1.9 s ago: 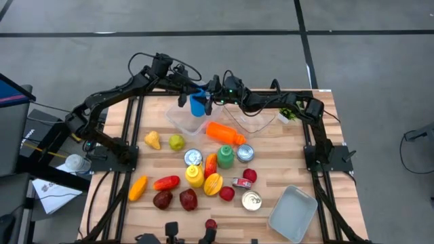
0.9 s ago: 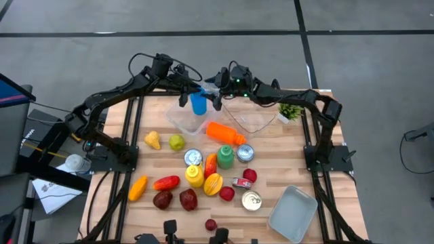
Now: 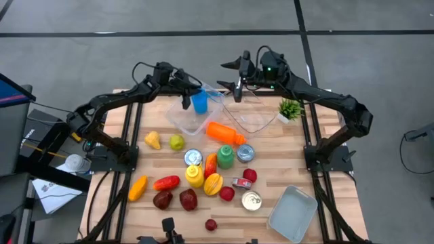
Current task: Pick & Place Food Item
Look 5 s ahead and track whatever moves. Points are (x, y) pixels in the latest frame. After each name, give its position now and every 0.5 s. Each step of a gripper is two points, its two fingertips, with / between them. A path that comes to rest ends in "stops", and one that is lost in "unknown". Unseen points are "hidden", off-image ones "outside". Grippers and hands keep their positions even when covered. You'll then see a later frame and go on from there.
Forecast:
green bottle: (225, 157) (225, 157) (225, 157) (225, 157) (225, 157) (225, 157) (225, 157) (228, 153) (220, 123) (209, 104) (206, 104)
robot's left gripper: (201, 88)/(201, 90) (199, 84)/(201, 90) (192, 71)/(197, 85) (217, 118)/(215, 133) (234, 141)/(232, 155) (232, 142)/(231, 154) (231, 145)/(231, 152) (231, 147)/(231, 149) (220, 112)/(221, 114) (200, 89)/(201, 90) (208, 90)/(209, 92)
robot's right gripper: (217, 82)/(221, 67) (218, 85)/(222, 70) (233, 86)/(237, 71) (257, 91)/(262, 75) (262, 105)/(265, 89) (265, 111)/(266, 95) (265, 111)/(266, 95) (265, 111)/(266, 95) (265, 108)/(267, 92) (265, 102)/(268, 87) (265, 101)/(268, 86)

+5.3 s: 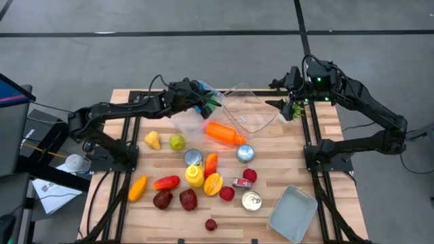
robot's left gripper: (211, 91)/(213, 93) (212, 92)/(214, 94) (212, 91)/(214, 93) (209, 88)/(215, 93) (201, 78)/(207, 85) (196, 79)/(202, 86) (196, 81)/(202, 89) (197, 84)/(203, 92) (197, 85)/(203, 93) (202, 92)/(206, 101) (207, 115)/(208, 125)
robot's right gripper: (265, 101)/(268, 86) (265, 102)/(268, 86) (265, 102)/(268, 87) (265, 102)/(268, 87) (254, 125)/(258, 113) (247, 153)/(250, 141) (243, 151)/(247, 139) (235, 144)/(238, 132) (236, 148)/(238, 137) (239, 143)/(240, 135) (247, 137)/(249, 128)

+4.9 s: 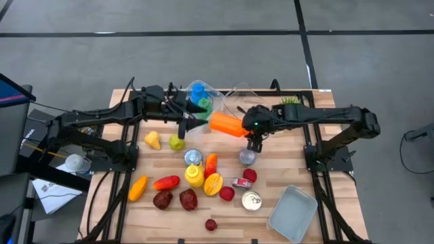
orange bottle: (229, 125) (230, 132) (232, 140) (233, 146) (232, 145) (230, 144) (229, 142) (230, 135) (230, 127) (230, 135) (229, 136)
robot's left gripper: (207, 111)/(208, 121) (209, 122)/(210, 133) (208, 120)/(209, 130) (206, 130)/(206, 139) (206, 129)/(206, 138) (206, 129)/(206, 138) (206, 129)/(206, 138) (205, 131)/(205, 140) stops
robot's right gripper: (246, 136)/(248, 127) (257, 147)/(258, 138) (262, 155)/(263, 146) (256, 138)/(253, 129) (249, 131)/(242, 126) (244, 133)/(235, 132) (238, 133)/(229, 134) (235, 128)/(225, 129) (238, 116)/(228, 116) (237, 125)/(227, 125) (237, 127)/(227, 126)

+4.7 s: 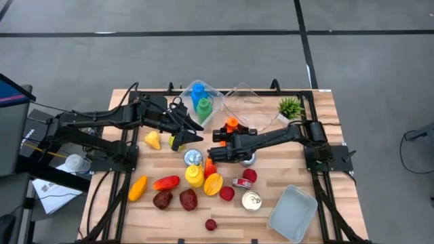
orange bottle: (229, 135) (228, 137) (228, 138) (230, 134) (230, 130) (226, 127) (218, 130) (211, 135) stops
robot's left gripper: (204, 130)/(203, 139) (204, 134)/(203, 143) (204, 134)/(203, 143) (204, 134)/(203, 143) (204, 134)/(203, 143) (204, 138)/(202, 147) (204, 138)/(202, 147) (199, 134)/(197, 143) (185, 129)/(181, 138) stops
robot's right gripper: (237, 124)/(227, 124) (237, 130)/(226, 128) (241, 132)/(231, 130) (241, 121)/(231, 120) (241, 119)/(231, 118) (242, 120)/(229, 117) (232, 126)/(220, 119) (214, 144)/(226, 134) (218, 156)/(229, 146) (216, 151)/(226, 143) (219, 156)/(229, 149)

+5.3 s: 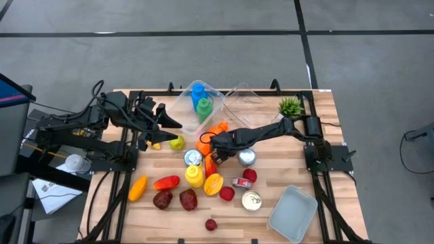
orange bottle: (211, 138) (215, 139) (218, 141) (226, 138) (224, 139) (223, 140) (222, 138) (220, 140) (221, 146) (224, 139) (229, 143)
robot's left gripper: (182, 127)/(178, 136) (182, 127)/(178, 136) (184, 121)/(182, 130) (203, 139)/(201, 153) (213, 150)/(212, 164) (214, 139)/(215, 154) (223, 139)/(223, 154) (222, 132)/(224, 147) (213, 135)/(216, 149) (220, 137)/(222, 150) (223, 140)/(225, 153)
robot's right gripper: (223, 153)/(227, 151) (228, 152)/(228, 152) (231, 142)/(232, 142) (233, 132)/(233, 132) (224, 133)/(224, 133) (220, 135)/(220, 135) (217, 134)/(217, 134) (215, 134)/(215, 134) (224, 136)/(224, 136) (219, 137)/(219, 137) (219, 132)/(219, 132)

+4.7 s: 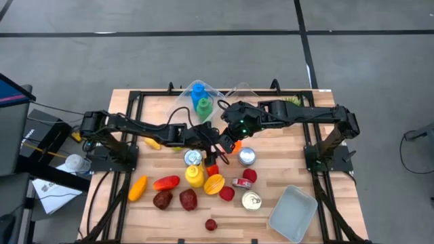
orange bottle: (229, 142) (230, 143) (220, 136) (222, 137) (228, 138) (228, 134) (230, 132) (229, 138) (232, 136) (231, 127) (226, 117)
robot's left gripper: (223, 139)/(225, 152) (223, 140)/(225, 153) (218, 144)/(220, 156) (213, 143)/(216, 156) (201, 135)/(203, 148) (185, 125)/(187, 137) stops
robot's right gripper: (219, 137)/(219, 137) (219, 130)/(219, 130) (216, 128)/(216, 128) (221, 129)/(221, 129) (228, 128)/(228, 128) (238, 126)/(238, 126) (236, 129)/(236, 129) (236, 127)/(236, 127) (235, 124)/(235, 124) (234, 116)/(234, 116) (228, 107)/(228, 107)

